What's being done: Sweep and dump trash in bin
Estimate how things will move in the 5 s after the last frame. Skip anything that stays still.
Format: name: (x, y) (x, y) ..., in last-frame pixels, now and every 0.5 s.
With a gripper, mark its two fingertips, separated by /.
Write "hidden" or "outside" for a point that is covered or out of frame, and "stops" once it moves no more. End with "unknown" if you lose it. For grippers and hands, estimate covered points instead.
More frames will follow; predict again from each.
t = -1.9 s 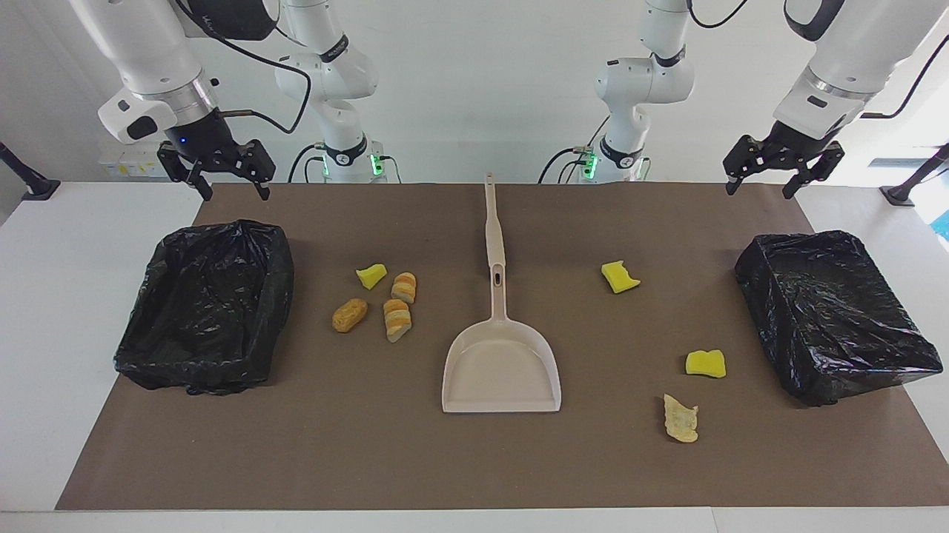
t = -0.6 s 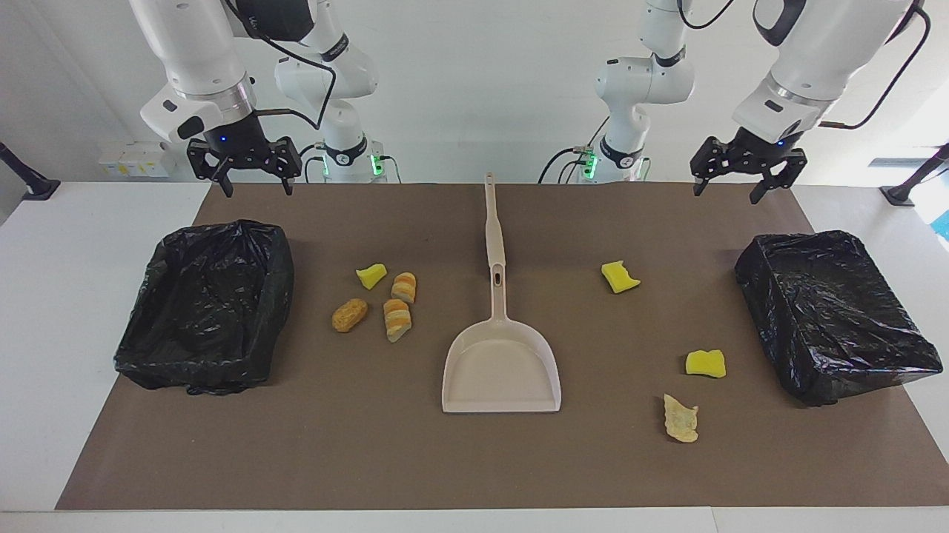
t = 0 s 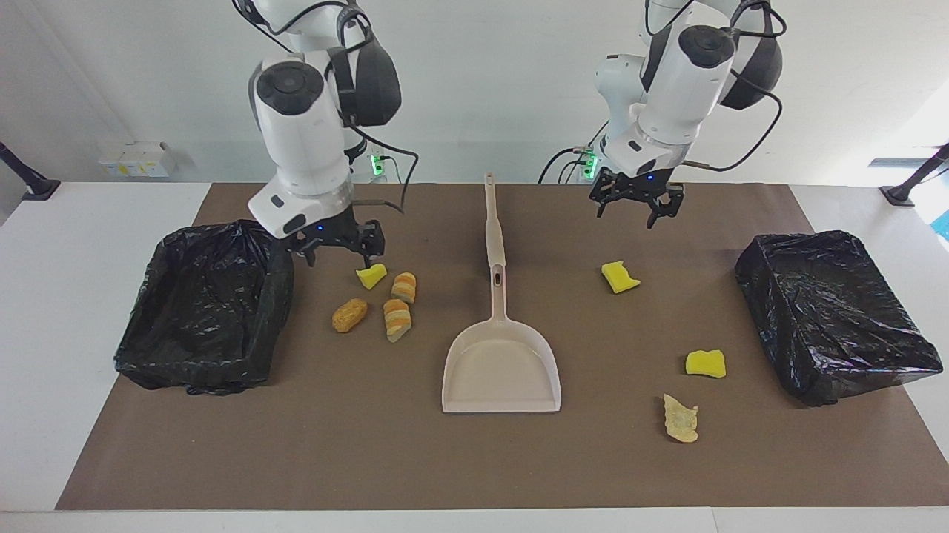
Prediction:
beige dustpan: (501, 360) (501, 360) (501, 360) (501, 360) (502, 360) (492, 365) (460, 357) (438, 340) (464, 296) (477, 285) (485, 286)
beige hand brush: (494, 227) (494, 227) (494, 227) (494, 227) (494, 227) (496, 227) (526, 240) (577, 271) (661, 334) (707, 396) (694, 404)
torn croissant piece: (681, 419) (681, 419) (681, 419) (681, 419) (681, 419) (681, 419) (681, 419) (681, 419) (681, 419) (681, 419) (667, 404)
robot's left gripper: (609, 215)/(656, 224) (533, 216)/(573, 225) (482, 202)/(517, 209) (472, 202)/(507, 207) (472, 203)/(500, 206) (481, 207)/(491, 208) (499, 205)/(509, 205) (566, 236)/(578, 236) (654, 295)/(666, 296) (714, 349)/(728, 352) (704, 370)/(717, 376)
robot's right gripper: (308, 258)/(361, 260) (386, 305)/(433, 306) (459, 304)/(502, 303) (478, 300)/(520, 297) (491, 305)/(511, 303) (477, 309)/(492, 308) (421, 305)/(435, 298) (374, 311)/(383, 298) (411, 281)/(415, 268) (425, 274)/(428, 261) (434, 278)/(436, 266)

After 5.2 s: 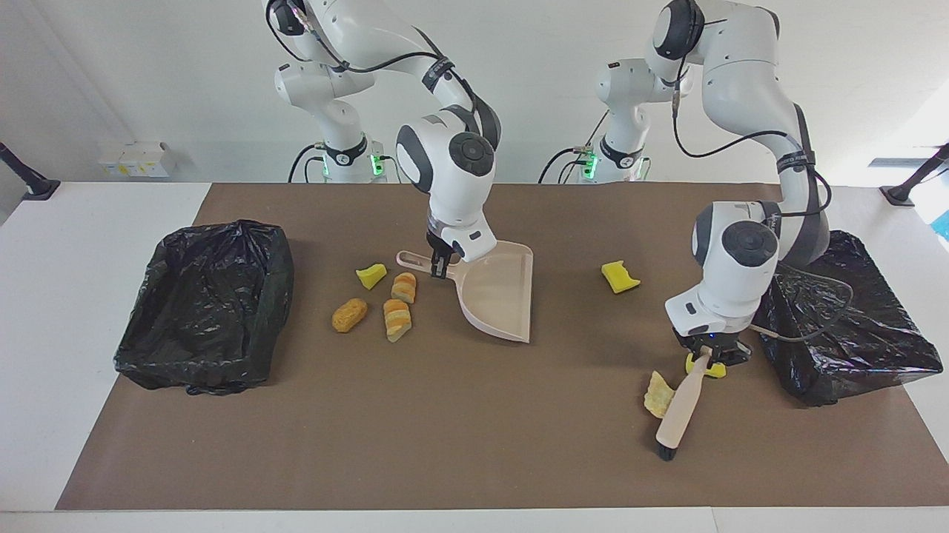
beige hand brush: (684, 403) (652, 358) (656, 314) (719, 330) (735, 350) (687, 332) (650, 294) (661, 280) (649, 270) (588, 274) (538, 274)
yellow sponge piece: (620, 277) (620, 277) (620, 277) (620, 277) (620, 277) (620, 277) (620, 277) (620, 277) (619, 277) (570, 268) (520, 265)
yellow sponge block: (706, 363) (706, 363) (706, 363) (706, 363) (697, 359) (657, 338) (611, 312) (611, 312) (611, 312) (567, 320) (513, 318)
torn croissant piece: (660, 395) (631, 351) (606, 309) (607, 309) (607, 309) (601, 307) (572, 293) (572, 293) (572, 293) (564, 292) (496, 284)
robot's left gripper: (690, 349)/(702, 354) (648, 289)/(658, 294) (672, 277)/(683, 281) (740, 300)/(753, 303) (724, 312)/(736, 315) (664, 288)/(675, 291) (652, 261)/(663, 264) (663, 244)/(673, 243) (629, 242)/(639, 241) (576, 246)/(585, 246) (525, 246)/(535, 247)

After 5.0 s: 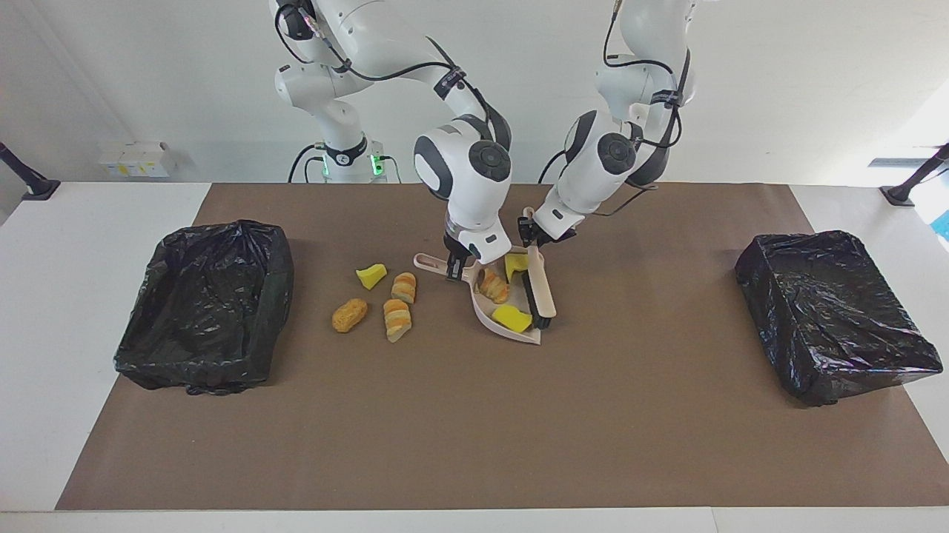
beige dustpan: (500, 290) (500, 290) (497, 289) (460, 282) (354, 270) (232, 271) (152, 267) (136, 268) (131, 269) (122, 272) (117, 268)
beige hand brush: (537, 274) (565, 274) (596, 269) (592, 265) (545, 246) (512, 225) stops
yellow sponge piece: (519, 265) (520, 265) (518, 265) (486, 259) (389, 244) (274, 247) (195, 243) (177, 240) (199, 250) (192, 271) (189, 274)
yellow sponge block: (512, 318) (513, 316) (509, 315) (470, 311) (354, 302) (217, 302) (144, 296) (150, 299) (155, 303) (161, 307) (173, 308)
torn croissant piece: (494, 284) (494, 284) (491, 284) (456, 277) (348, 262) (229, 260) (150, 258) (149, 264) (173, 274) (217, 287) (228, 290)
robot's left gripper: (525, 246)/(535, 247) (542, 245)/(552, 245) (578, 238)/(589, 238) (580, 234)/(590, 234) (531, 214)/(542, 213) (498, 197)/(507, 196) (498, 200)/(514, 198) (528, 223)/(565, 221) (584, 257)/(624, 256) (596, 255)/(638, 255) (615, 257)/(658, 256)
robot's right gripper: (450, 280)/(453, 268) (450, 280)/(453, 268) (450, 279)/(452, 268) (410, 265)/(415, 253) (286, 245)/(296, 232) (166, 233)/(180, 221) (69, 230)/(83, 219) (54, 246)/(62, 232) (51, 255)/(57, 240) (40, 255)/(44, 239) (38, 246)/(41, 230)

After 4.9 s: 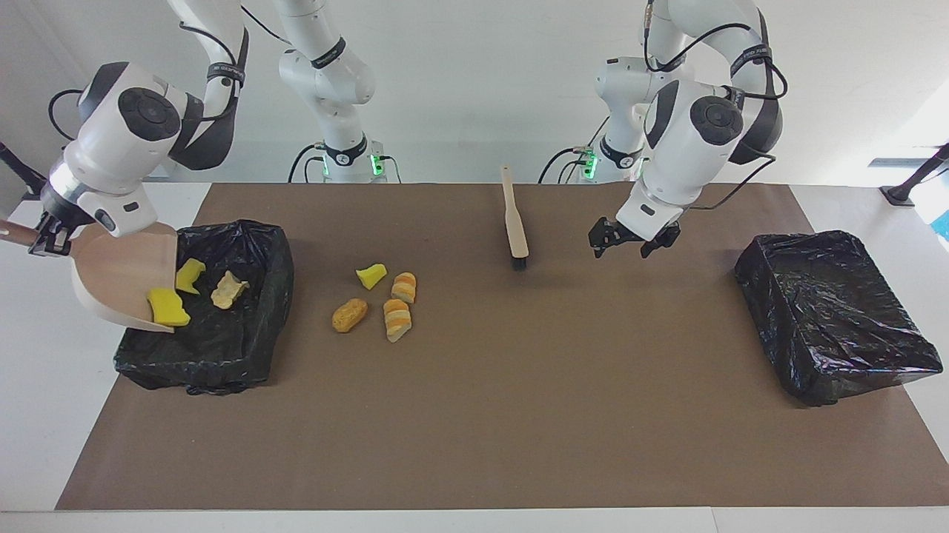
beige dustpan: (117, 269) (117, 266) (238, 268) (302, 297) (455, 350) (529, 357) stops
yellow sponge block: (168, 308) (188, 308) stops
robot's left gripper: (605, 256)/(648, 255) (664, 245)/(710, 246) (702, 214)/(751, 217) (711, 198)/(762, 202) (709, 198)/(760, 202) (710, 200)/(762, 204) (712, 201)/(763, 205) (701, 205)/(753, 210) (643, 237)/(694, 247) (577, 274)/(624, 284) (520, 290)/(562, 298)
robot's right gripper: (36, 248)/(39, 232) (48, 213)/(57, 199) (171, 207)/(189, 199) (334, 259)/(351, 257) (448, 288)/(463, 287) (513, 302)/(527, 301) (508, 297)/(537, 295) (480, 241)/(519, 239) (494, 215)/(530, 211) (488, 187)/(521, 182) (496, 192)/(516, 189)

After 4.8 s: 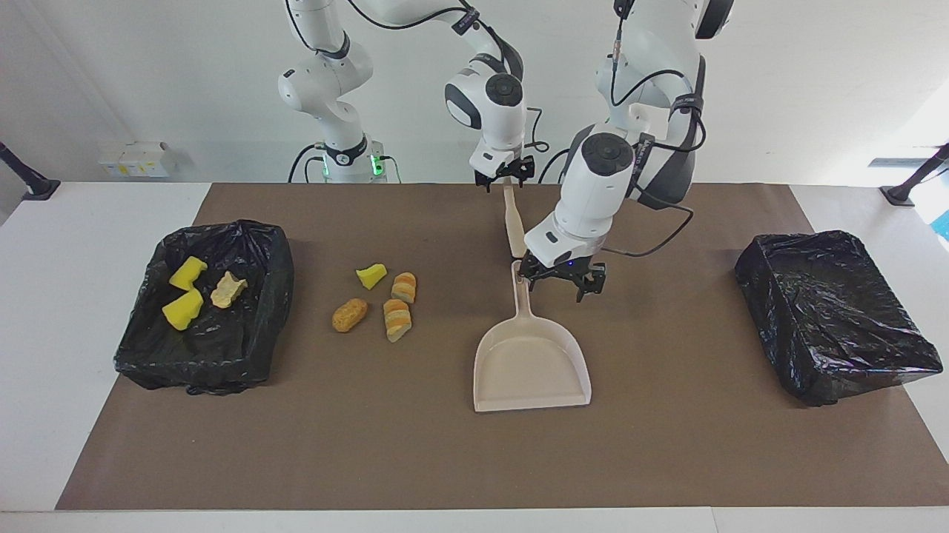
beige dustpan: (531, 357) (531, 357) (531, 357) (520, 358) (537, 352) (549, 341) (534, 315) (522, 297) (515, 287) stops
beige hand brush: (515, 225) (515, 225) (510, 226) (462, 222) (385, 262) (331, 296) (366, 291) (367, 278) (370, 270) (394, 274) (443, 279)
small yellow sponge wedge: (371, 275) (371, 275) (371, 275) (371, 275) (371, 275) (373, 275) (383, 272) (391, 268) (396, 266) (414, 265) (458, 265)
oval brown bread roll: (350, 314) (350, 314) (350, 314) (350, 314) (350, 314) (357, 311) (389, 300) (410, 299) (421, 298) (430, 298) (464, 305)
small striped croissant piece: (403, 287) (403, 287) (403, 287) (403, 287) (403, 287) (404, 287) (409, 285) (426, 279) (436, 275) (447, 277) (475, 284)
striped croissant piece: (396, 318) (396, 318) (396, 318) (396, 318) (396, 318) (398, 318) (411, 317) (430, 320) (440, 321) (444, 323) (449, 330)
robot's left gripper: (536, 289)/(580, 299) (507, 288)/(548, 294) (510, 291)/(538, 294) (522, 295)/(537, 297) (557, 298)/(572, 303) (587, 278)/(600, 287) (591, 271)/(597, 283) (575, 264)/(578, 276) (575, 264)/(578, 276) stops
robot's right gripper: (490, 190)/(520, 185) (502, 194)/(511, 192) (482, 192)/(491, 191) (407, 198)/(418, 198) (322, 237)/(333, 238) (324, 256)/(335, 256) (386, 248)/(397, 247) (395, 236)/(406, 237) (371, 227)/(382, 228) (403, 233)/(413, 234) (456, 238)/(466, 239)

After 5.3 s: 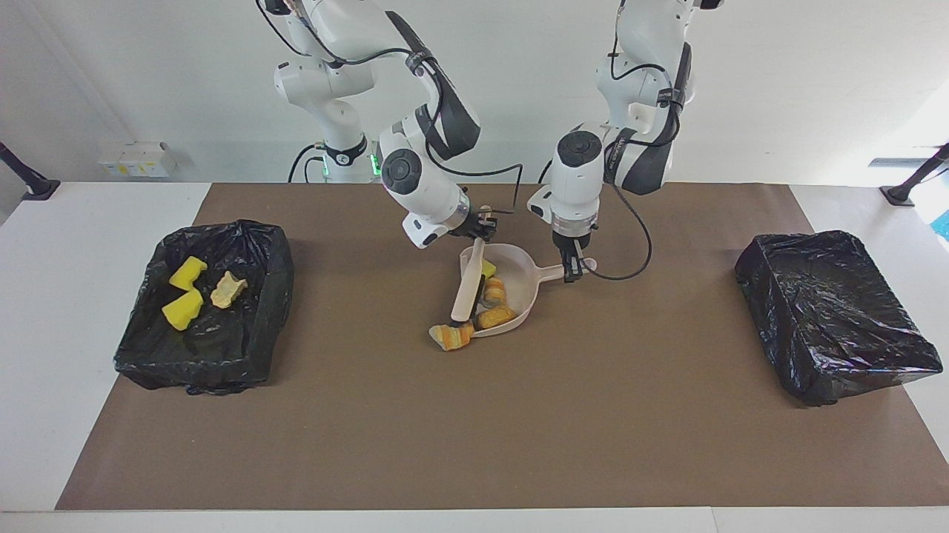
beige dustpan: (506, 287) (506, 292) (513, 293) (513, 294) (516, 298) (531, 308) (559, 308) (590, 308) (630, 304) (676, 294) (704, 283)
beige hand brush: (469, 278) (435, 275) (407, 303) (461, 284) (468, 274) (459, 249) (481, 238) (496, 232) (498, 237) stops
small yellow sponge wedge: (483, 268) (478, 274) (488, 275) (488, 277) (491, 278) (510, 284) (538, 281) (567, 281) (605, 277) (647, 267) (675, 256)
oval brown bread roll: (497, 315) (492, 320) (505, 323) (511, 324) (516, 327) (538, 338) (566, 339) (594, 341) (636, 339) (684, 329) (713, 317)
small striped croissant piece: (494, 292) (491, 296) (502, 298) (517, 294) (523, 296) (539, 306) (568, 305) (597, 307) (637, 304) (682, 294) (710, 283)
striped croissant piece: (451, 336) (443, 329) (446, 329) (489, 309) (501, 308) (516, 317) (544, 316) (573, 316) (612, 312) (657, 303) (685, 292)
robot's left gripper: (566, 270)/(568, 282) (563, 273)/(566, 284) (576, 265)/(581, 276) (572, 266)/(577, 277) (571, 276)/(577, 287) (589, 281)/(595, 293) (618, 278)/(624, 290) (656, 283)/(662, 296) (700, 280)/(707, 293) (757, 267)/(766, 280) (825, 228)/(834, 240)
robot's right gripper: (477, 238)/(487, 238) (427, 235)/(438, 233) (386, 275)/(395, 271) (438, 249)/(447, 244) (449, 238)/(459, 234) (449, 204)/(460, 203) (474, 197)/(484, 196) (487, 196)/(497, 195) (494, 204)/(503, 203) (475, 216)/(507, 213) (422, 251)/(463, 252)

